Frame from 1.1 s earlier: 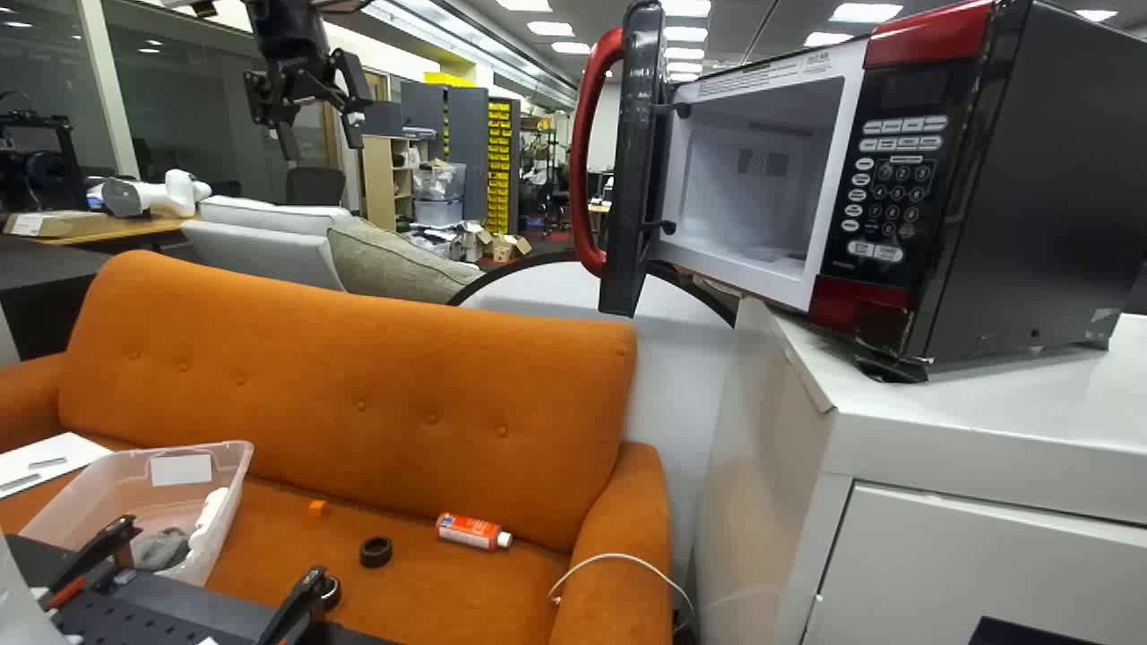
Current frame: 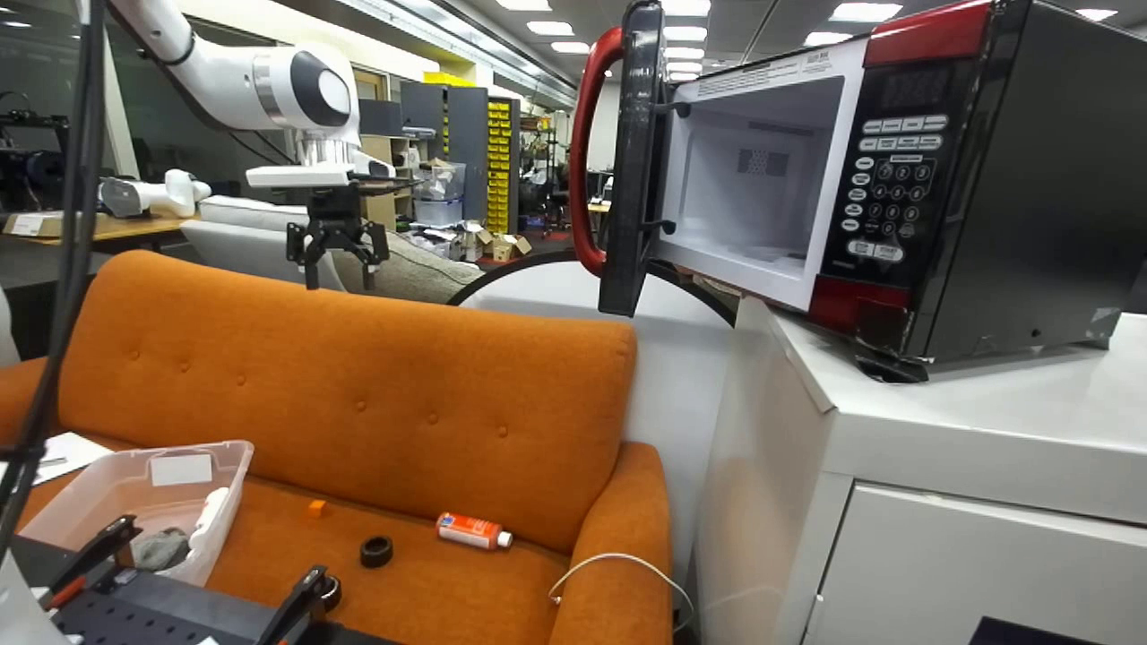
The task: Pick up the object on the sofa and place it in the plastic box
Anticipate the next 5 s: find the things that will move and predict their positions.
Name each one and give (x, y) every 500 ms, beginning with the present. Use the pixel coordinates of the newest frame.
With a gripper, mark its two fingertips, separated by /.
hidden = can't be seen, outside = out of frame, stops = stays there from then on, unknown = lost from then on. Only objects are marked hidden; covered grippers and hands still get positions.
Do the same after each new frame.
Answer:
gripper: (370, 287)/(318, 288) (370, 293)/(319, 293) (365, 310)/(313, 308) (326, 395)/(276, 382) (315, 413)/(266, 398) (311, 434)/(261, 419) (311, 505)/(259, 491) (309, 515)/(257, 500) (303, 526)/(251, 512) (309, 574)/(258, 561) (300, 596)/(247, 583)

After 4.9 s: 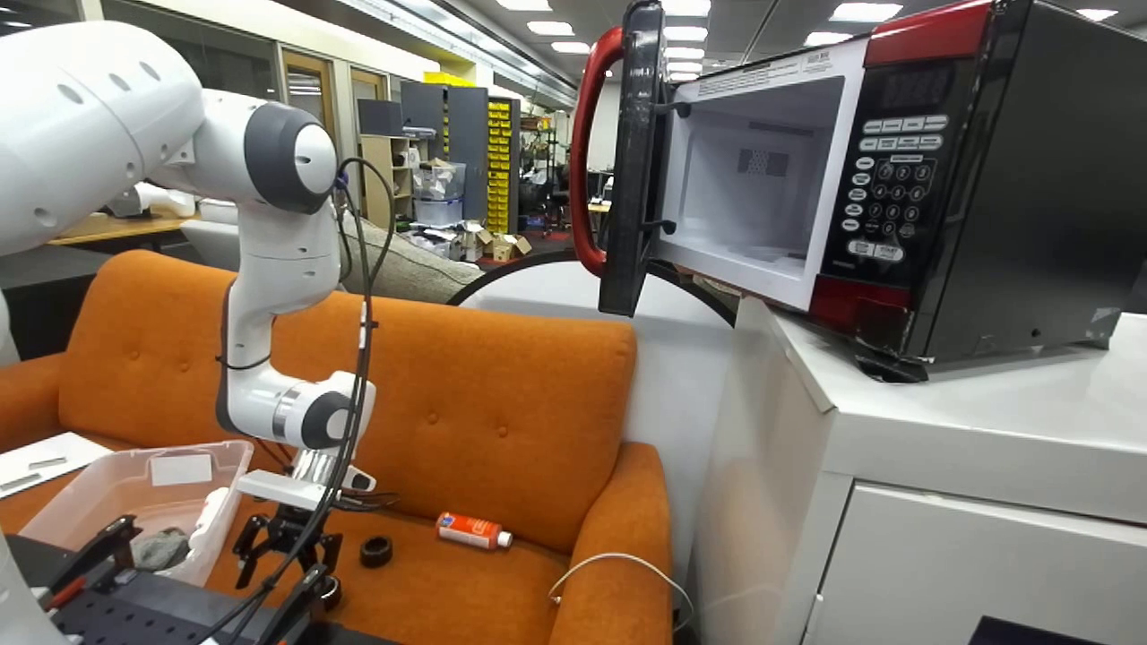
small brown block: hidden hidden hidden hidden hidden hidden hidden hidden hidden (263, 506) (229, 520)
gripper: (298, 599)/(245, 585) (299, 600)/(246, 586) (297, 634)/(239, 626) (314, 641)/(258, 637) (324, 642)/(269, 642) outside outside outside (346, 576)/(322, 577) (280, 507)/(255, 513) (216, 495)/(188, 503)

